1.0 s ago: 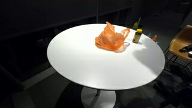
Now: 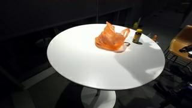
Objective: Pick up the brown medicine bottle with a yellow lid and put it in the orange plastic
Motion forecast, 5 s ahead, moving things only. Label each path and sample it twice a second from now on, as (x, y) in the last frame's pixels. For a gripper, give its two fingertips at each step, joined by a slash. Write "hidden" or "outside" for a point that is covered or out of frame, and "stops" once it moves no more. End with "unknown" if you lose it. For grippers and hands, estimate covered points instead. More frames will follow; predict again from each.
brown medicine bottle with yellow lid: (137, 36) (137, 36) (137, 36) (137, 36) (137, 36) (137, 36) (137, 36) (137, 36) (137, 36) (135, 30) (132, 22)
black robot gripper: outside outside outside outside outside (143, 18)/(154, 19) (141, 22)/(151, 23) (137, 29)/(146, 30) (136, 31)/(141, 33) (133, 26)/(139, 27) (129, 18)/(136, 20)

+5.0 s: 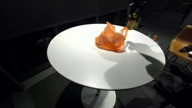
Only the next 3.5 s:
brown medicine bottle with yellow lid: (132, 22) (127, 20) (123, 24) (124, 30) (124, 35) (124, 37) stops
black robot gripper: (129, 18)/(136, 20) (125, 16)/(131, 17) (121, 20)/(128, 22) (122, 25)/(128, 27) (122, 30)/(128, 31) (127, 29)/(133, 30) (133, 23)/(141, 24) (140, 17)/(149, 17)

